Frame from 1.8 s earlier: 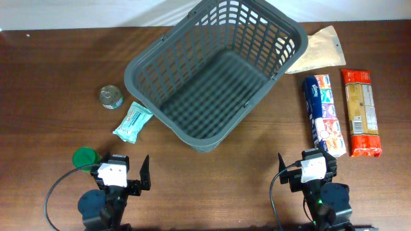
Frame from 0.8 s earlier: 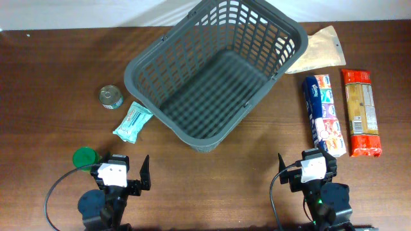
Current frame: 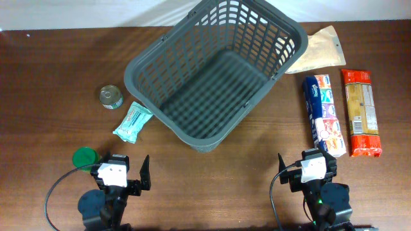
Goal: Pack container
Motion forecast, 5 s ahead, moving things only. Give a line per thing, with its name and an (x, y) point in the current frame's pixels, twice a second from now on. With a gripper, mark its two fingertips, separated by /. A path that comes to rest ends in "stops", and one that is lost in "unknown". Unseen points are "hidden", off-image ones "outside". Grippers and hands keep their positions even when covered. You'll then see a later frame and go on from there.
grey plastic basket: (216, 74) (216, 74) (216, 74) (216, 74) (216, 74) (216, 74) (216, 74) (215, 72) (213, 68) (212, 63) (215, 59)
robot's left gripper: (113, 153)/(147, 157) (116, 153)/(149, 158) (125, 148)/(156, 156) (112, 146)/(146, 149) (121, 131)/(133, 133) (148, 160)/(148, 160) (177, 164)/(177, 164) (219, 158)/(219, 158) (213, 139)/(213, 139) (208, 129)/(208, 129) (178, 112)/(178, 112)
robot's right gripper: (281, 154)/(314, 146) (279, 154)/(312, 147) (273, 147)/(298, 144) (289, 144)/(289, 144) (290, 111)/(290, 111) (306, 74)/(306, 74) (309, 58)/(309, 58) (298, 46)/(298, 46) (285, 36)/(285, 36) (287, 44)/(287, 44) (283, 58)/(283, 58)

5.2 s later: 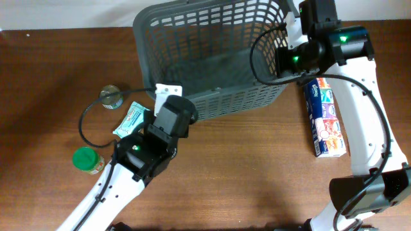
robot's left gripper: (168, 106)/(168, 106) (157, 102)/(157, 102) (101, 91)/(101, 91) (105, 93)/(105, 93) (106, 96)/(106, 96) (105, 97)/(105, 97) (77, 109)/(77, 109) (61, 109)/(107, 104) stops
robot's right gripper: (280, 66)/(280, 66) (280, 59)/(280, 59) (354, 30)/(354, 30) (318, 38)/(318, 38) (294, 45)/(294, 45) (295, 55)/(295, 55) (353, 52)/(353, 52) (350, 37)/(387, 44) (348, 8)/(382, 13) (316, 38)/(343, 42) (302, 49)/(328, 53)

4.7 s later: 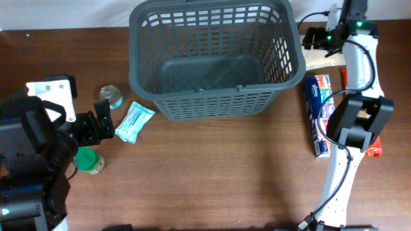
beige pouch: (313, 51) (313, 51) (313, 51) (313, 51) (313, 52) (313, 54) (313, 57) (314, 58) (327, 49) (337, 30) (334, 4)
robot's right gripper: (304, 42)/(331, 45) (303, 49)/(328, 52) (319, 53)/(319, 53) (314, 38)/(338, 48) (315, 34)/(338, 45) (312, 49)/(336, 56) (313, 56)/(325, 59) (319, 60)/(320, 60) (347, 44)/(348, 44) (362, 19)/(362, 19) outside

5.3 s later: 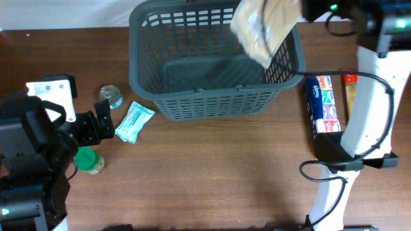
beige pouch: (266, 27) (253, 45) (244, 57) (235, 69) (233, 72) stops
multicoloured tissue multipack: (325, 117) (325, 117) (325, 117) (325, 117) (325, 117) (325, 117) (325, 117) (325, 117) (330, 102) (360, 44) (303, 28)
robot's right gripper: outside (266, 12)/(266, 12) (280, 5)/outside (390, 15)/outside (338, 79)/(368, 75) (306, 102)/(333, 95) (305, 108)/(331, 104) (309, 107)/(327, 105) (317, 91)/(332, 92) (354, 22)/(372, 23) outside

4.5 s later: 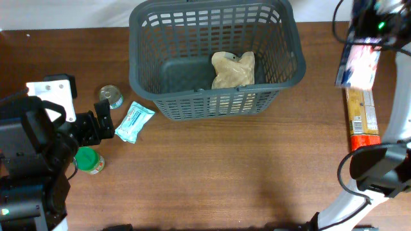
multicoloured tissue multipack: (362, 40) (298, 27) (249, 27) (222, 47) (218, 80) (217, 86) stops
spaghetti packet with red ends: (362, 113) (362, 113) (362, 113) (362, 113) hidden hidden hidden (362, 113) (361, 112) (362, 105) (364, 70)
robot's right gripper: (358, 16)/(375, 17) outside (212, 26)/(218, 8) (208, 53)/(210, 37) (224, 43)/(238, 4) (385, 31)/outside (359, 75)/(389, 77) (346, 90)/(372, 94) (349, 94)/(367, 97) (358, 94)/(361, 94) (383, 45)/(385, 45)

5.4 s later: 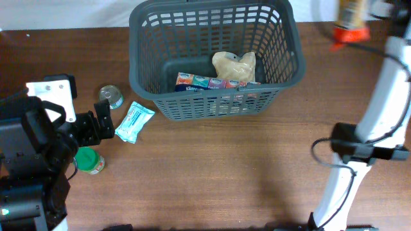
spaghetti packet with red ends: (351, 5) (258, 14) (225, 47) (219, 72) stops
robot's left gripper: (62, 109)/(107, 104) (62, 109)/(107, 104) (62, 109)/(107, 104) (62, 109)/(107, 104) (62, 109)/(107, 104) (62, 109)/(107, 104) (62, 109)/(107, 104) (62, 109)/(108, 104) (68, 100)/(112, 98) (67, 113)/(109, 104) (55, 164)/(91, 138)
robot's right gripper: outside outside (211, 38)/(212, 35) (209, 45)/(224, 13) (271, 99)/(305, 65) (285, 172)/(320, 156) (296, 181)/(334, 166) stops

